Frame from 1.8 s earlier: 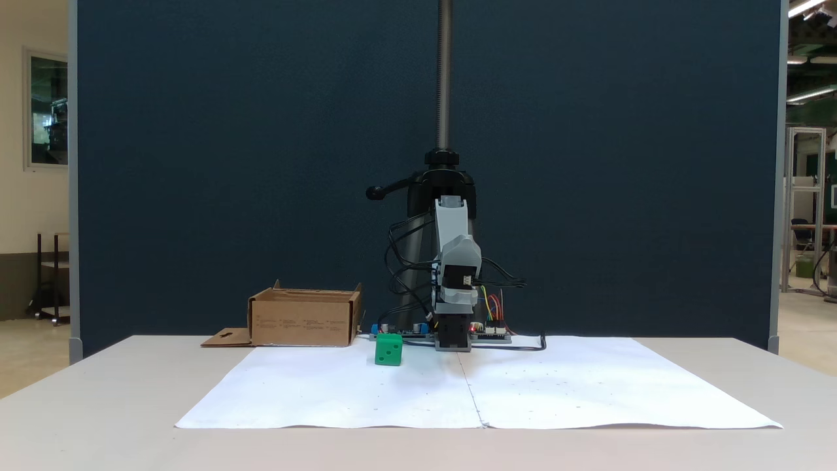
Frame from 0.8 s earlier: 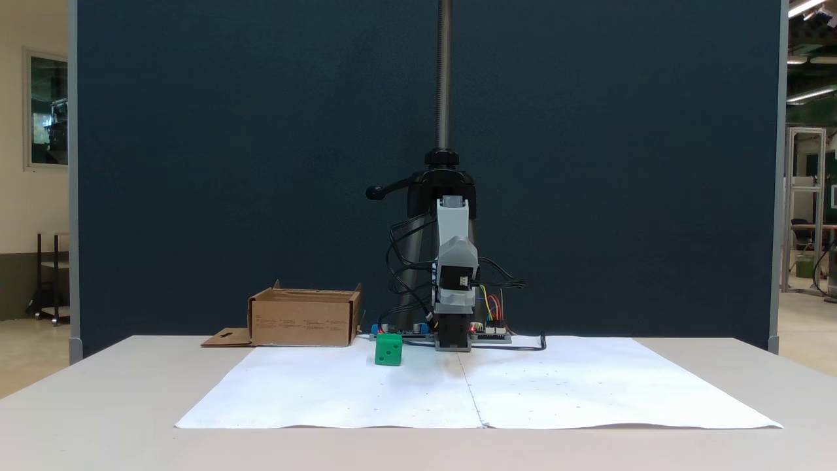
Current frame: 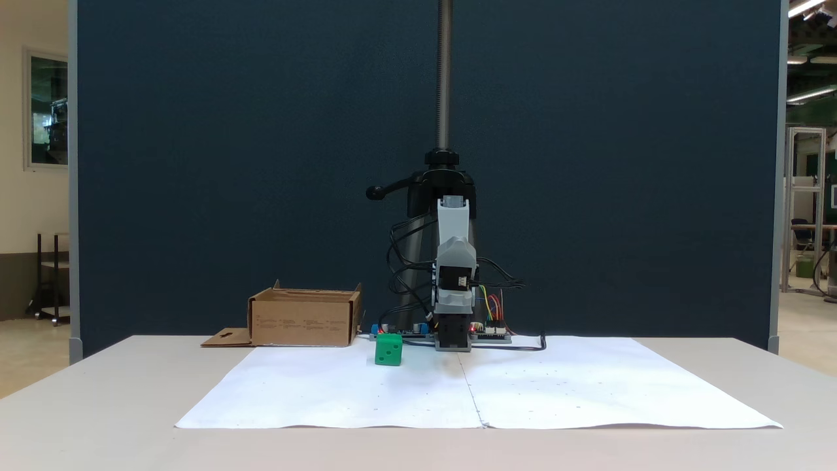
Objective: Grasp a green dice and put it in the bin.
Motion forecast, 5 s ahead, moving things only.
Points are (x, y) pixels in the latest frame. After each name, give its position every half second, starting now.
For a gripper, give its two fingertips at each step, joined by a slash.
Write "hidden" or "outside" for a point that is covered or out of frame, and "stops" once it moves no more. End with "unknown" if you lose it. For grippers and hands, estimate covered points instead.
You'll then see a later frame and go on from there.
grey robot gripper: (456, 254)/(455, 300) (451, 239)/(452, 283) (445, 224)/(449, 266) (421, 228)/(435, 262) (369, 260)/(403, 277) (375, 281)/(410, 292) (381, 301)/(417, 307) (371, 299)/(398, 311) (387, 316)/(402, 320) (402, 328)/(410, 327) (404, 333)/(410, 332)

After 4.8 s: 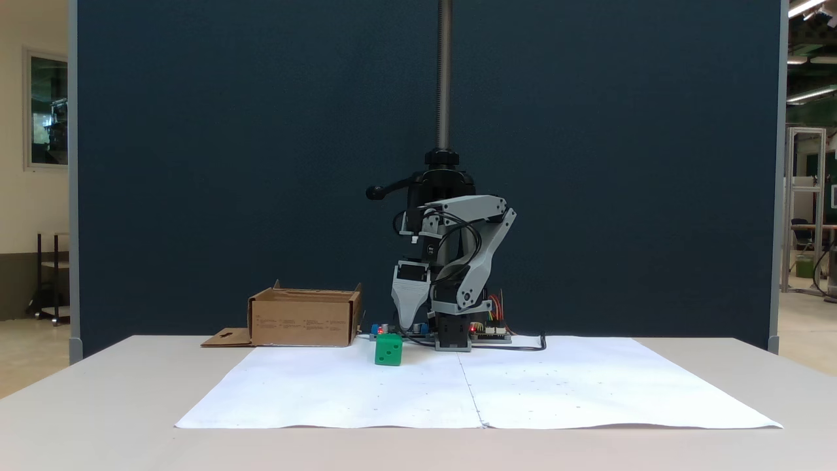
grey robot gripper: (405, 328)/(412, 328) (402, 340)/(407, 338) (408, 344)/(409, 340) (399, 346)/(404, 343) (392, 348)/(399, 346) (390, 350)/(397, 348) (387, 353)/(396, 350) (384, 355)/(395, 353) (380, 358)/(394, 355) stops

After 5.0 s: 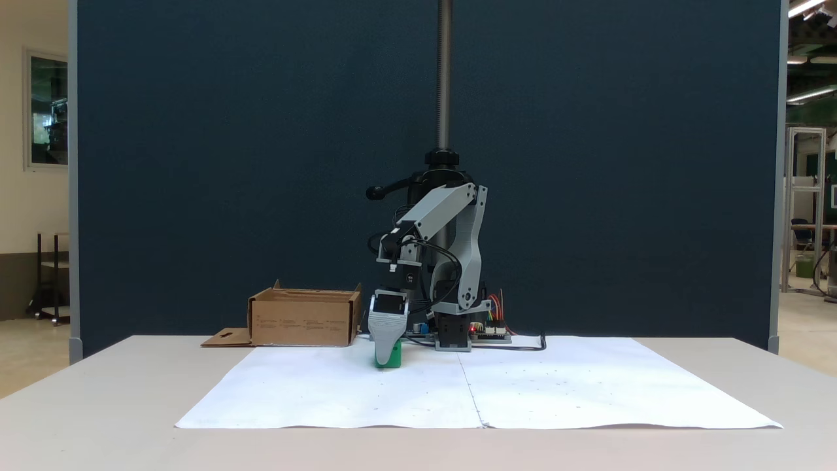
green dice: (388, 352) (387, 351) (359, 321) (290, 237) (306, 259) hidden hidden hidden hidden hidden hidden
grey robot gripper: (382, 364)/(395, 357) (382, 366)/(394, 357) (346, 329)/(364, 331) (268, 229)/(292, 256) (287, 255)/(315, 273) (273, 228)/(299, 258) (258, 201)/(284, 243) (324, 255)/(341, 281) (391, 309)/(399, 318) (458, 362)/(456, 356) (460, 306)/(459, 343)

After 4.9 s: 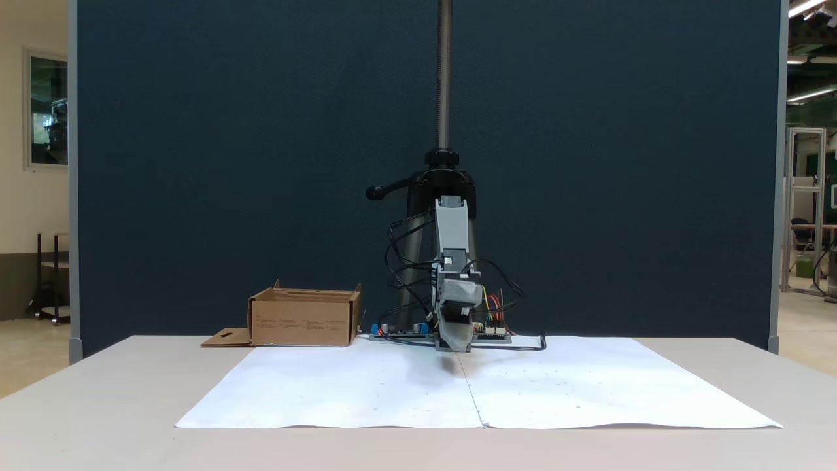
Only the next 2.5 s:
grey robot gripper: (458, 315)/(459, 349) (468, 270)/(459, 315) (467, 233)/(456, 288) (463, 229)/(455, 285) (458, 226)/(453, 282) (454, 222)/(451, 279)

